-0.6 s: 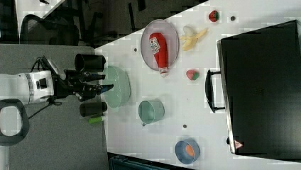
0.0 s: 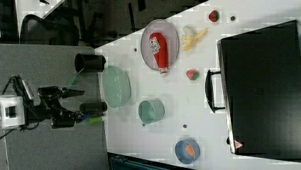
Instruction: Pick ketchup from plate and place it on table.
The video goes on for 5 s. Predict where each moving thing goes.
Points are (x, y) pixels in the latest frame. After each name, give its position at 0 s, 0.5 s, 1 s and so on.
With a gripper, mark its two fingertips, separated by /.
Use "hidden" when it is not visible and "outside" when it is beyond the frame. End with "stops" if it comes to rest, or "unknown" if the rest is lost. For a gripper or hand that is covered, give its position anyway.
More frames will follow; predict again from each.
red ketchup bottle: (159, 53) (159, 53) (159, 53) (159, 53) (159, 52) (159, 51) (153, 52) (145, 53) (130, 59) (120, 71) (150, 89)
black robot gripper: (88, 116)/(85, 93) (111, 97)/(107, 81) (134, 79)/(129, 70) (157, 60)/(151, 58) (162, 56)/(157, 55) (165, 53)/(161, 52) (160, 53)/(156, 52) (150, 55)/(146, 54) (136, 61)/(132, 60) (125, 75)/(122, 73) (155, 93)/(151, 91)

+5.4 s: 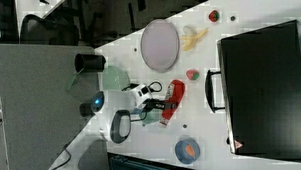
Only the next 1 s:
red ketchup bottle: (173, 101) (179, 102) (182, 104)
black robot gripper: (177, 106)/(173, 103) (173, 104)/(168, 101) (155, 100)/(148, 98)

